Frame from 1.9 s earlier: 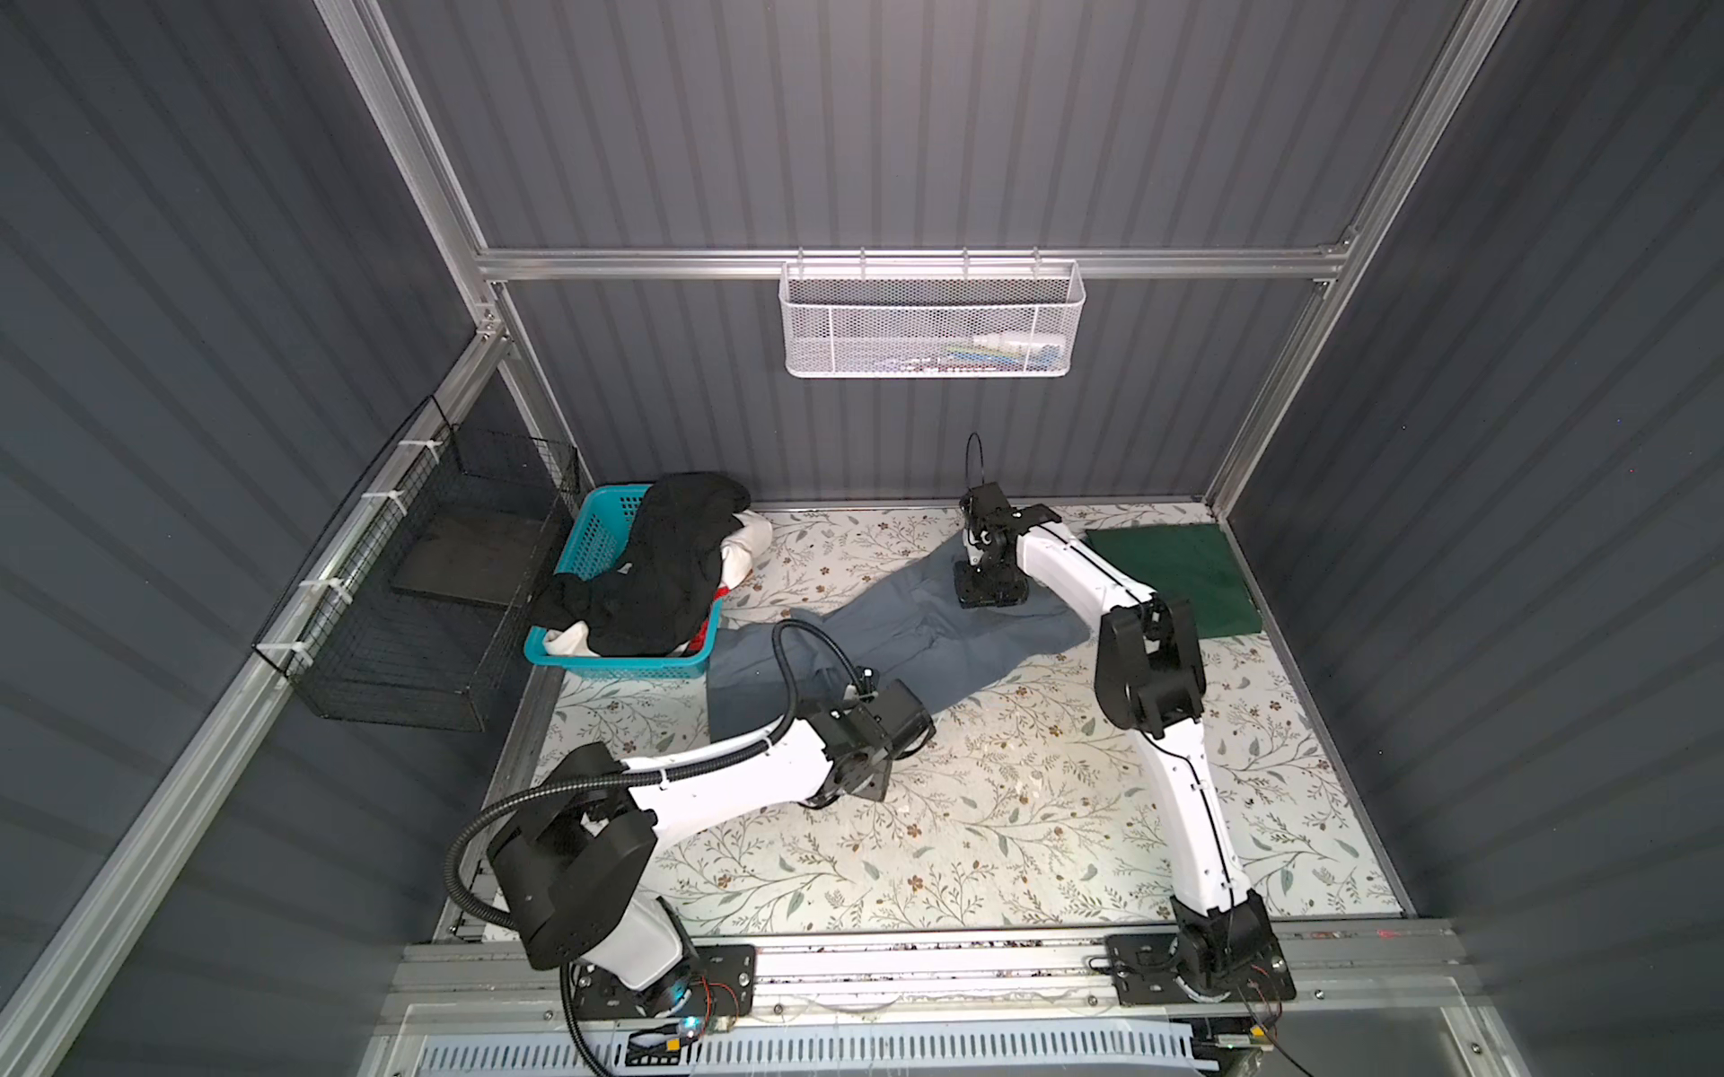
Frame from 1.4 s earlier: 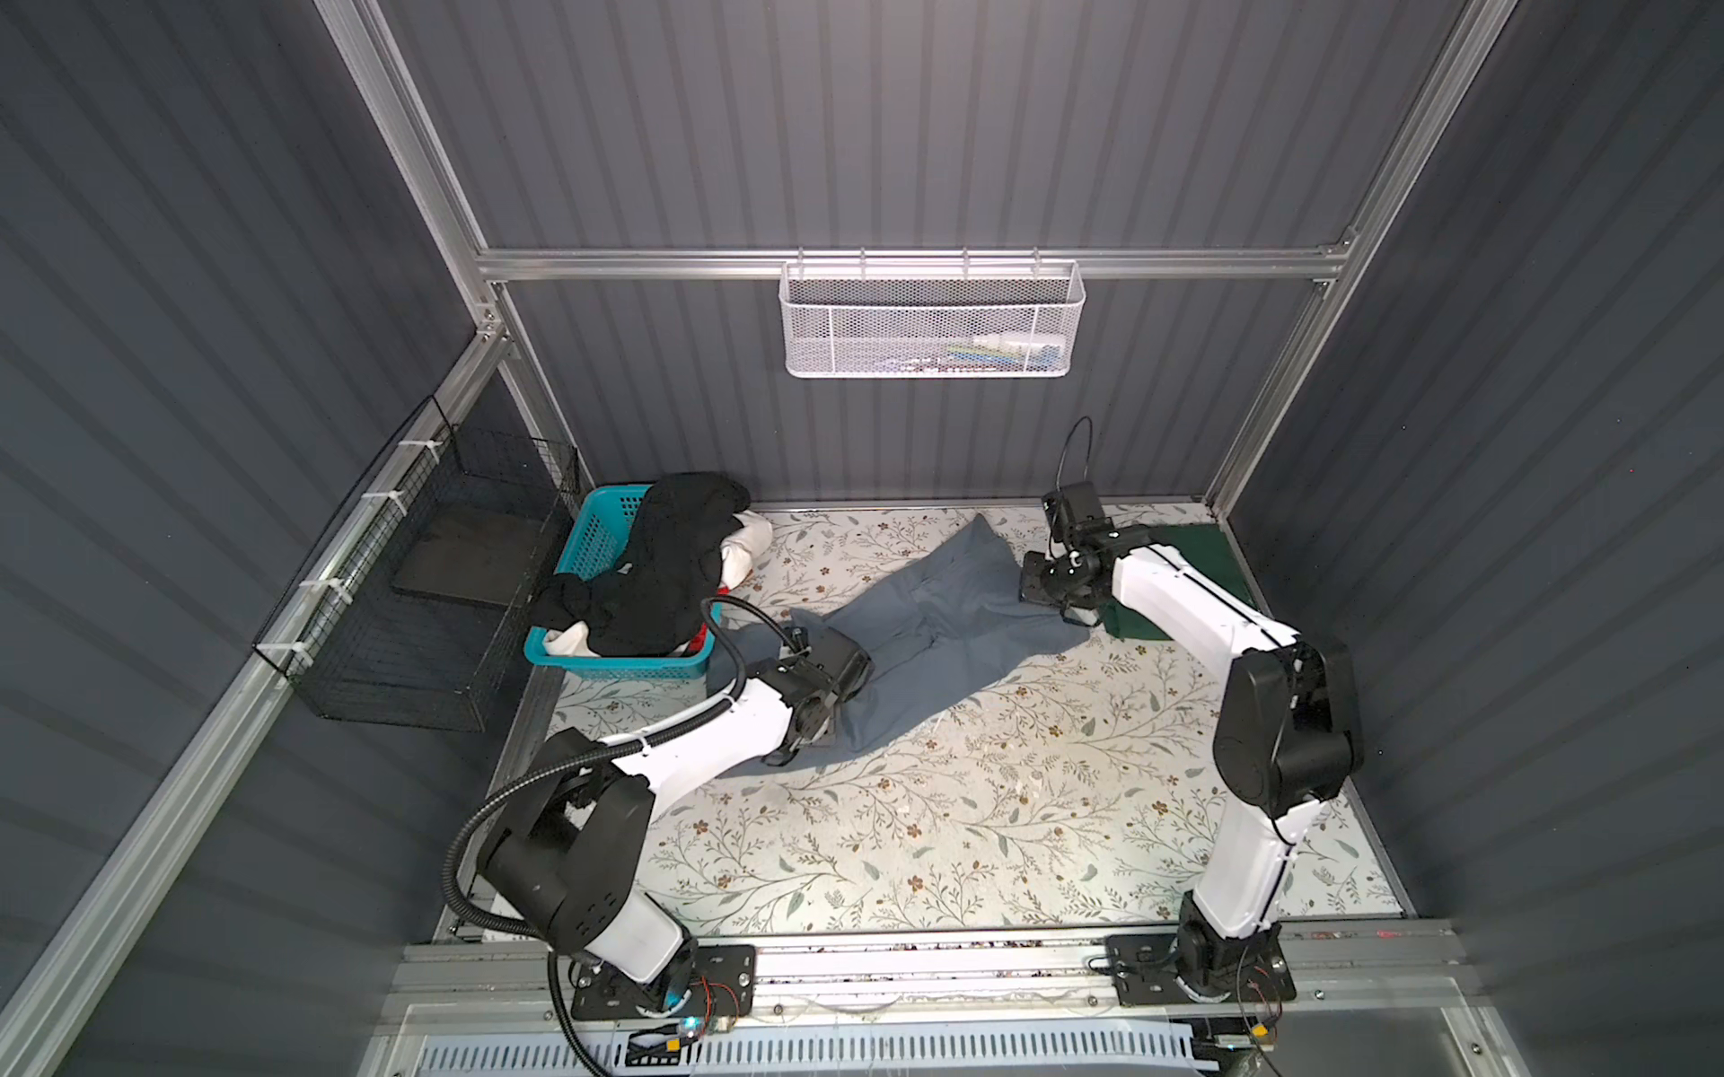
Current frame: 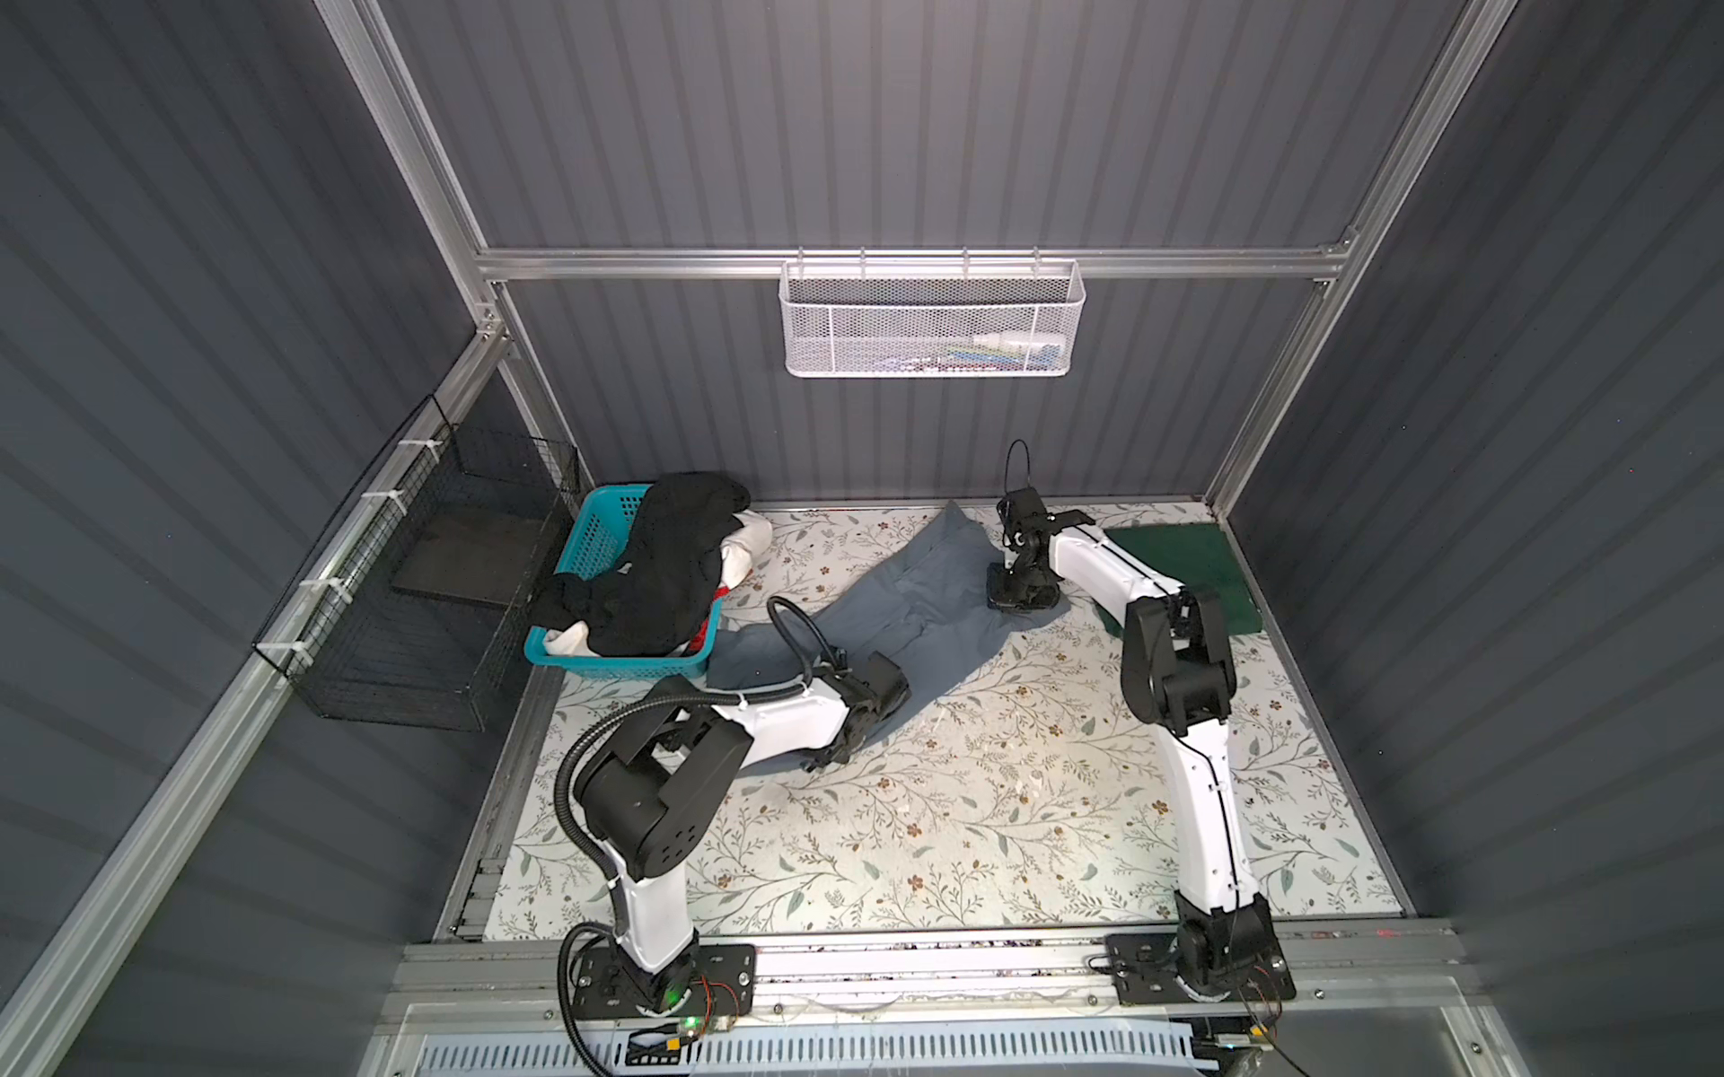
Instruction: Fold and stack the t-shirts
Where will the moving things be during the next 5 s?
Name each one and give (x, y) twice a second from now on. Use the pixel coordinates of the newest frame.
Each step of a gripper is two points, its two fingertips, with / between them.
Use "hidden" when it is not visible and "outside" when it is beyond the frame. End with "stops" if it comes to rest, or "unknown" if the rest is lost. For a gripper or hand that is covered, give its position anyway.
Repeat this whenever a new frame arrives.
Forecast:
blue-grey t-shirt: (892, 641) (897, 660) (910, 700) (910, 705) (910, 708) (910, 708) (910, 708) (908, 704) stops
left gripper: (867, 732)/(859, 738) (929, 746)/(921, 754) (997, 759)/(991, 770) (997, 757)/(991, 767) (958, 675)/(957, 710) (957, 613)/(948, 647) (981, 605)/(968, 635) (969, 583)/(960, 613) (961, 567)/(952, 598) (954, 573)/(944, 608) (927, 593)/(920, 632)
right gripper: (994, 595)/(1005, 600) (999, 590)/(1008, 598) (975, 576)/(978, 587) (980, 552)/(986, 563) (1019, 571)/(1065, 606) (1029, 679)/(1078, 714) (1048, 704)/(1097, 739) (1049, 714)/(1099, 749) (1041, 725)/(1092, 760) (1030, 735)/(1076, 767) (1021, 747)/(1058, 774)

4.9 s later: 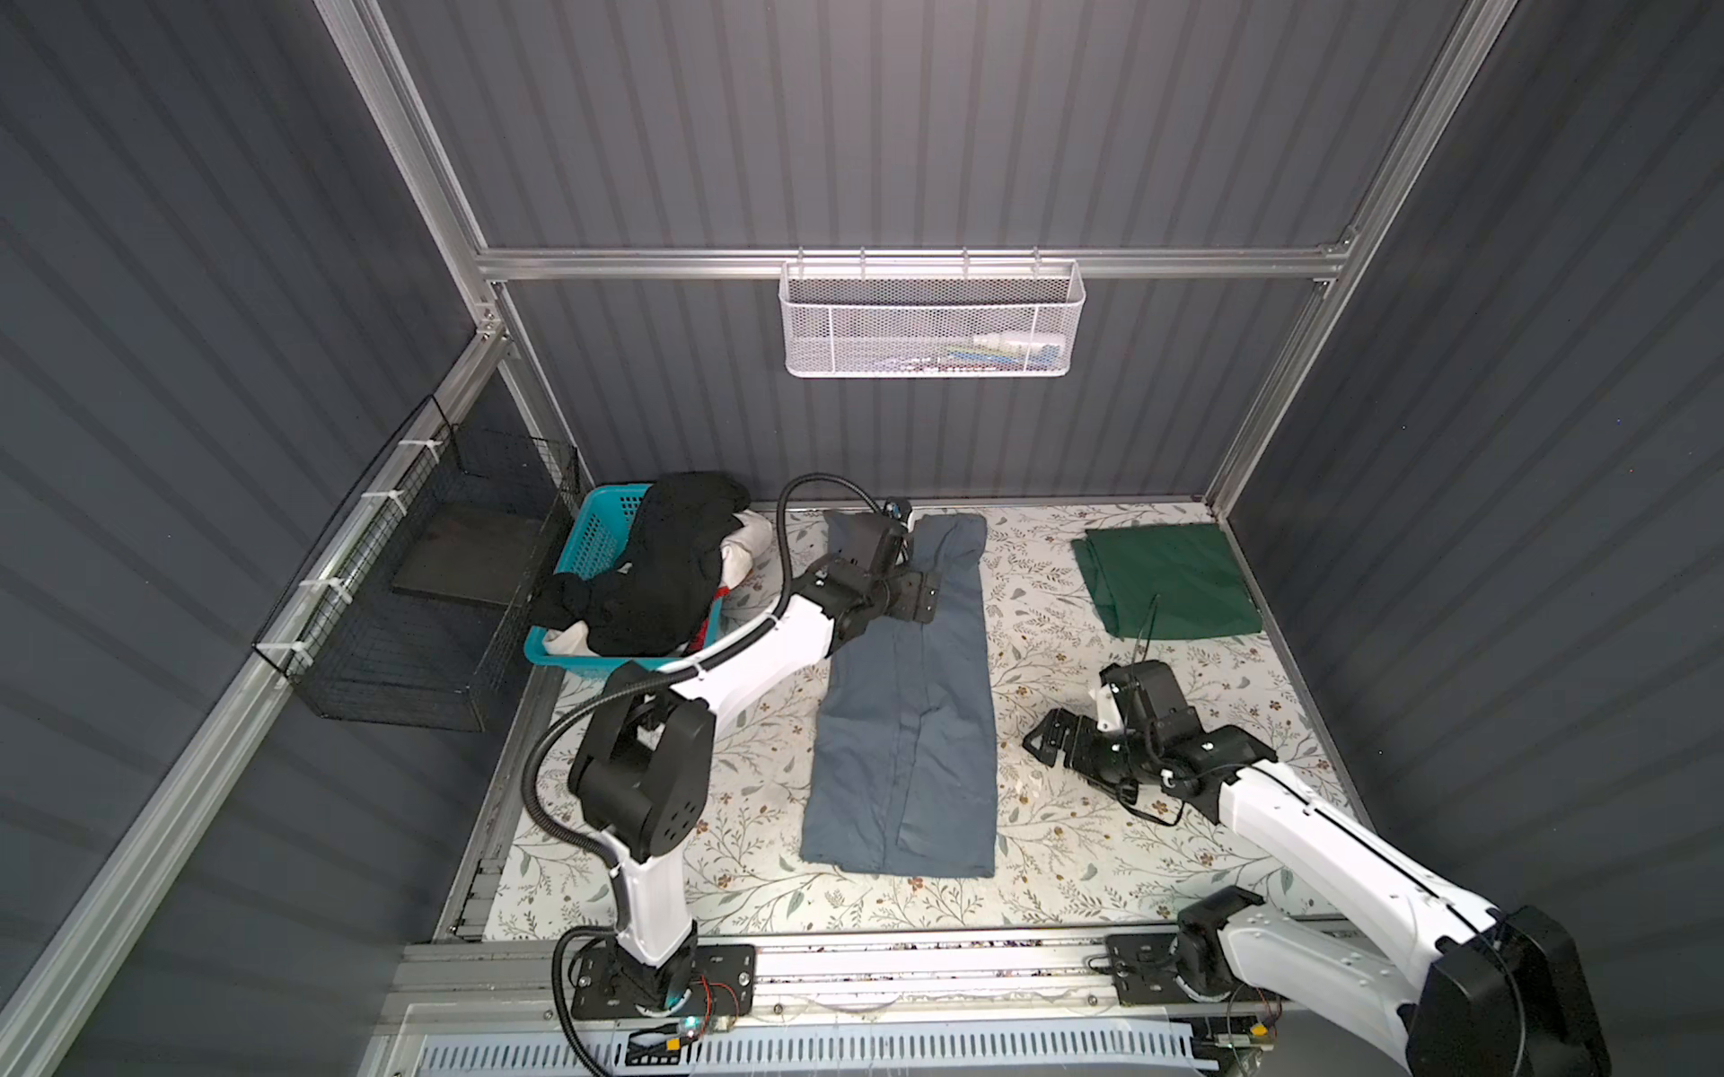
blue-grey t-shirt: (905, 695) (905, 695) (905, 695) (905, 695) (905, 695) (905, 695) (905, 695) (905, 695) (907, 676) (910, 653) (908, 638)
left gripper: (937, 582)/(929, 619) (862, 668)/(859, 714) (832, 751)/(830, 802) (827, 801)/(825, 841) (834, 827)/(829, 850) (830, 834)/(827, 848) (824, 836)/(822, 847) (824, 832)/(824, 843) (846, 782)/(844, 792) (864, 720)/(859, 731) (863, 680)/(860, 691)
right gripper: (1024, 743)/(1061, 770) (1002, 775)/(1037, 797) (997, 794)/(1026, 816) (986, 813)/(1008, 832) (975, 831)/(992, 845) (967, 847)/(979, 858) (979, 851)/(987, 859) (983, 838)/(988, 846) (982, 792)/(990, 800) (990, 742)/(998, 750) (985, 685)/(993, 693)

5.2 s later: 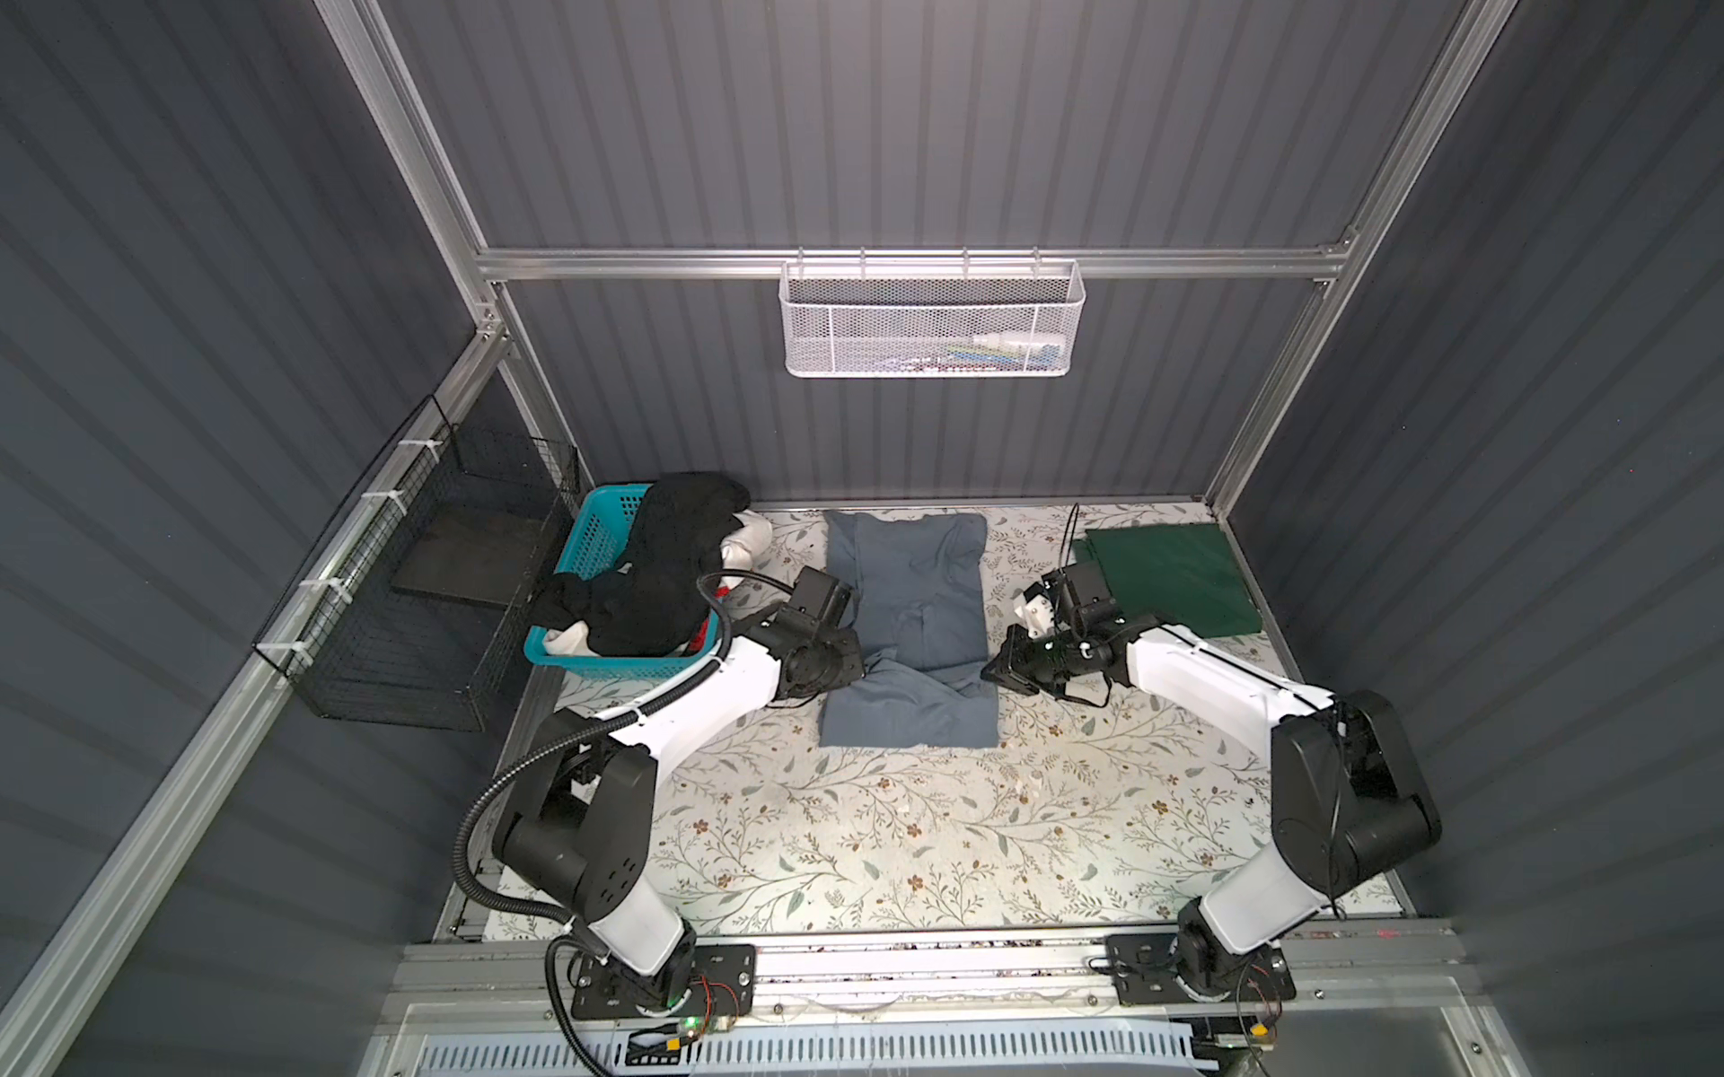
left gripper: (862, 665)/(859, 676) (862, 648)/(859, 659) (863, 634)/(860, 645) (867, 627)/(865, 638) (867, 617)/(862, 630) (875, 595)/(870, 622) (849, 640)/(851, 676) (831, 675)/(837, 716) (834, 682)/(833, 715) (838, 689)/(830, 714) (840, 698)/(829, 714)
right gripper: (983, 670)/(991, 679) (980, 656)/(988, 665) (977, 644)/(985, 652) (975, 638)/(983, 646) (975, 625)/(986, 635) (975, 609)/(1010, 630) (984, 661)/(1019, 691) (990, 701)/(1024, 735) (984, 705)/(1016, 735) (979, 708)/(1008, 735) (979, 714)/(998, 731)

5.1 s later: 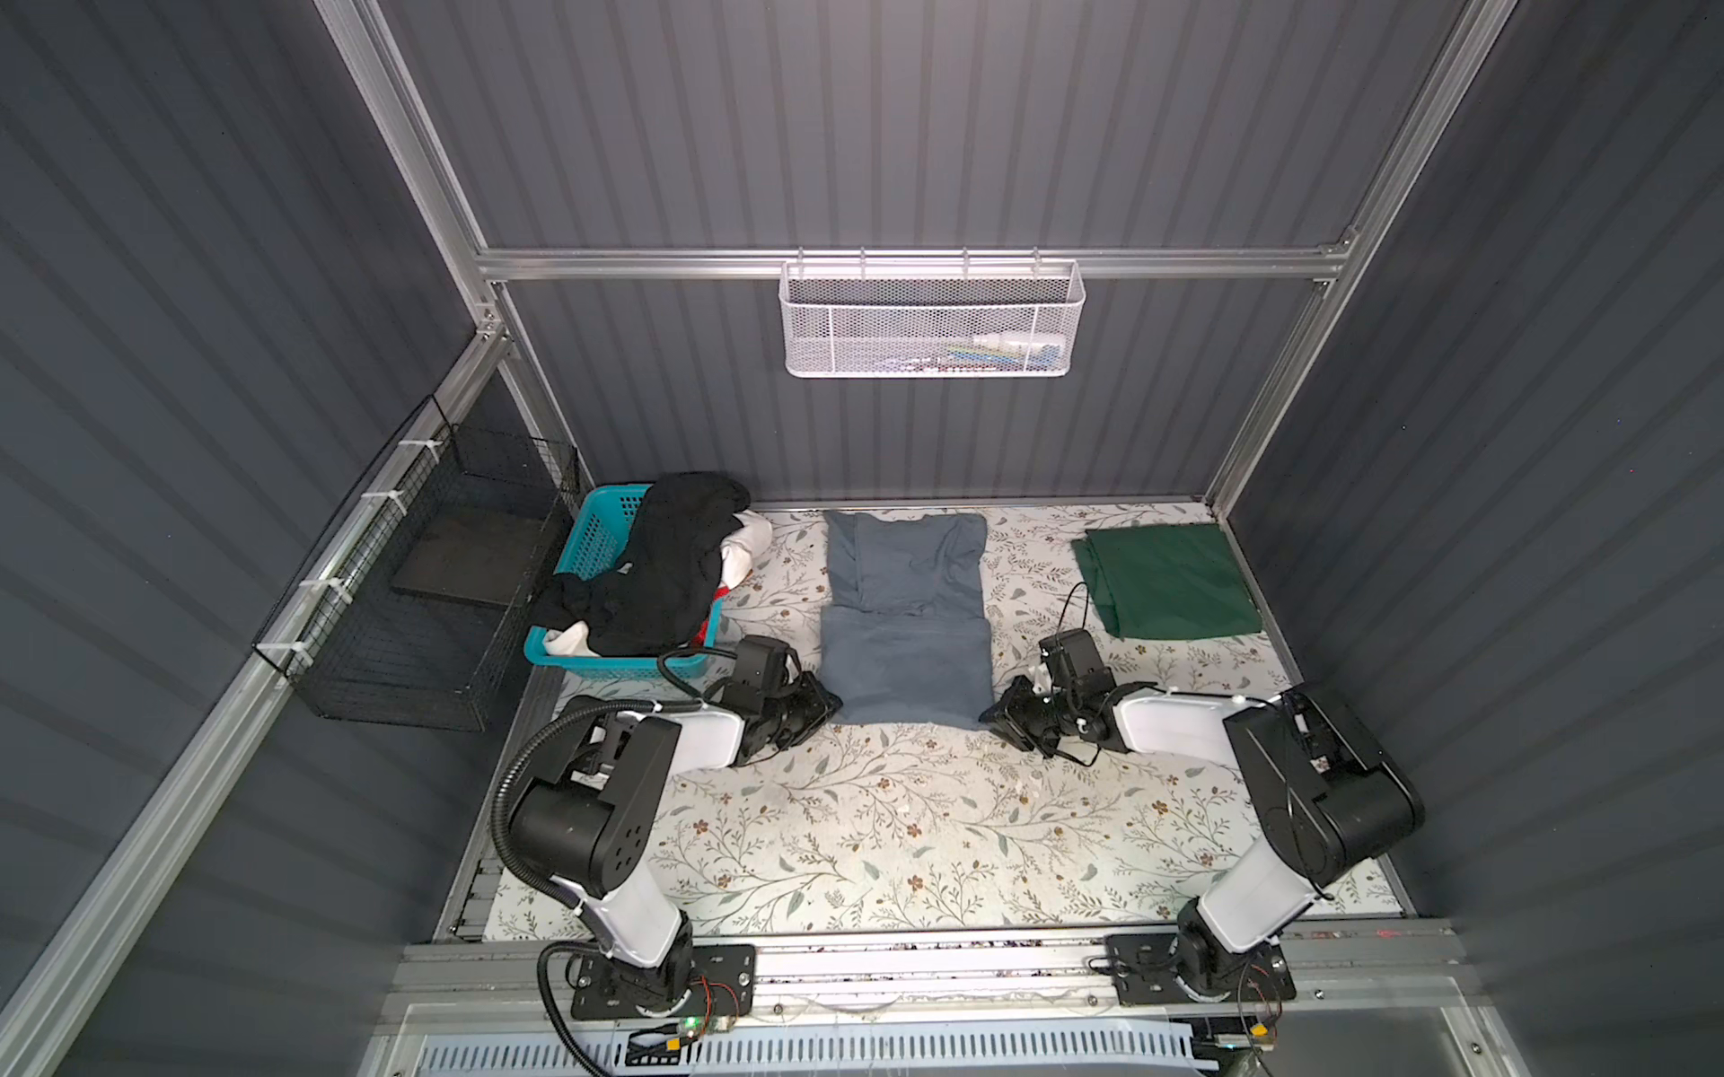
blue-grey t-shirt: (905, 622) (905, 619) (901, 621) (900, 624) (905, 630) (908, 655) (908, 663) (908, 670) (909, 657) (910, 643) (910, 639)
left gripper: (840, 700)/(830, 714) (838, 703)/(830, 714) (834, 709)/(828, 719) (835, 708)/(829, 719) (840, 708)/(835, 719) (843, 736)/(838, 747) (849, 745)/(844, 756) (854, 753)/(851, 764) (865, 715)/(862, 725) (864, 667)/(861, 676) (853, 643)/(849, 651)
right gripper: (980, 716)/(997, 730) (983, 711)/(994, 722) (981, 705)/(992, 714) (985, 700)/(996, 708) (994, 700)/(1002, 708) (991, 728)/(1000, 736) (988, 730)/(996, 739) (985, 730)/(993, 740) (991, 702)/(999, 711) (993, 652)/(1002, 660) (988, 619)/(996, 627)

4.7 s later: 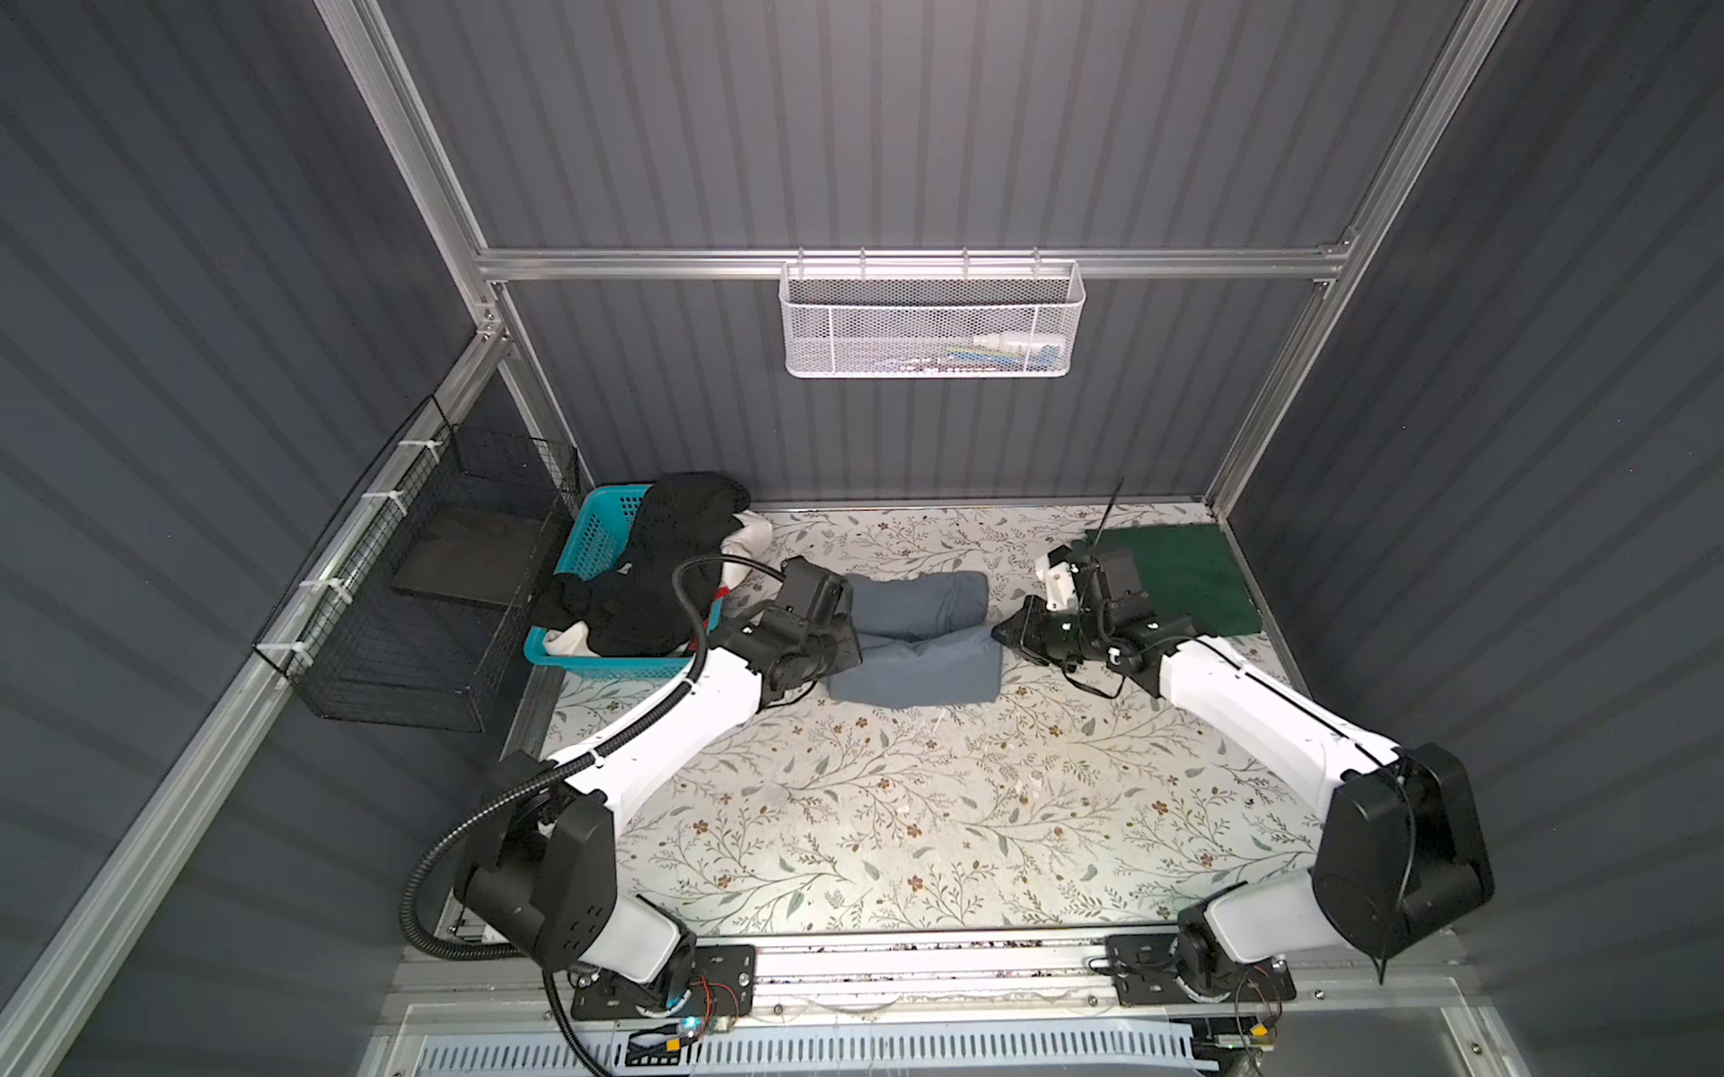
left gripper: (859, 654)/(857, 662) (849, 635)/(843, 644) (851, 615)/(846, 626) (852, 603)/(847, 614) (857, 587)/(852, 598) (859, 573)/(854, 584) (860, 552)/(857, 567) (862, 509)/(875, 547) (851, 522)/(865, 560) (843, 560)/(857, 600) (829, 575)/(840, 602)
right gripper: (991, 630)/(999, 638) (986, 611)/(994, 619) (985, 602)/(991, 610) (980, 597)/(989, 605) (981, 593)/(989, 601) (983, 581)/(991, 589) (981, 564)/(994, 575) (973, 541)/(1005, 571) (983, 557)/(1021, 590) (975, 590)/(1016, 619) (968, 598)/(1002, 626)

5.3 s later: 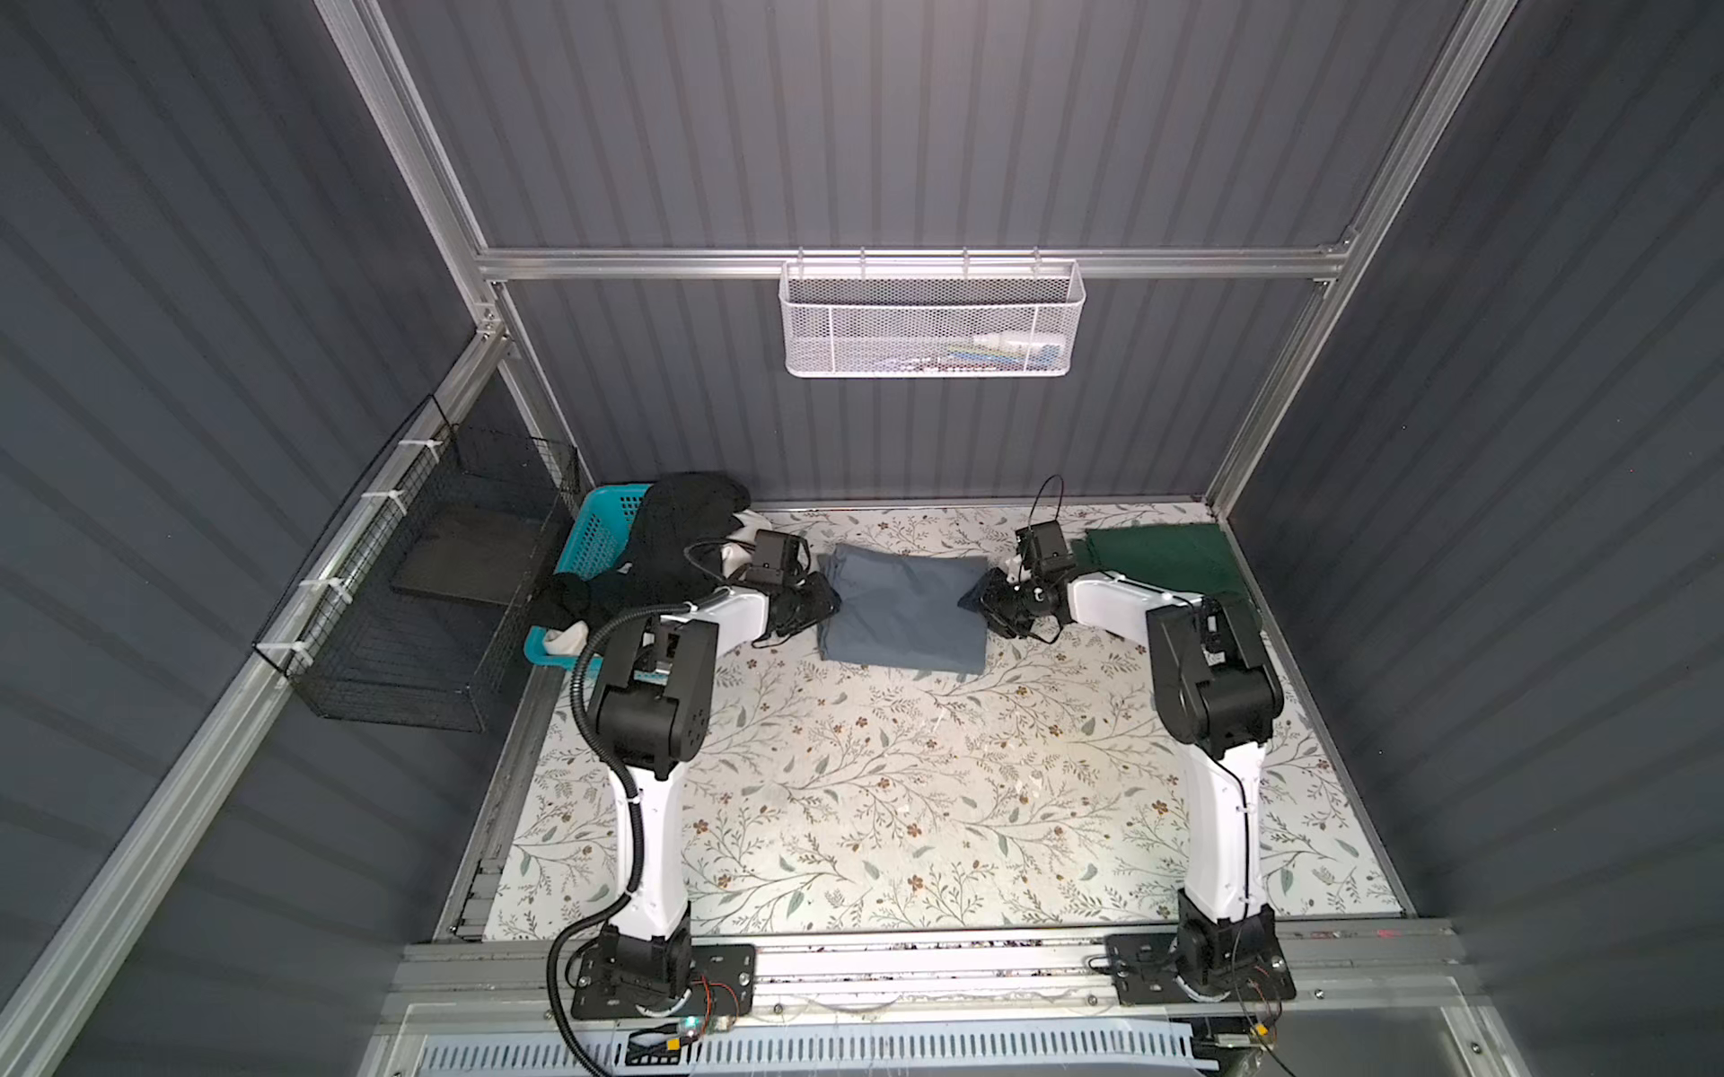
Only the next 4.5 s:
blue-grey t-shirt: (905, 609) (905, 609) (908, 609) (920, 609) (945, 606) (988, 592) (1024, 584) (1066, 578) (1113, 565) (1139, 556)
right gripper: (959, 603)/(991, 627) (964, 606)/(986, 622) (970, 605)/(983, 616) (982, 594)/(990, 602) (1000, 583)/(1008, 591) (1030, 554)/(1038, 562) (1059, 539)/(1067, 547) (1094, 528)/(1102, 536) (1136, 514)/(1144, 522) (1166, 505)/(1174, 513)

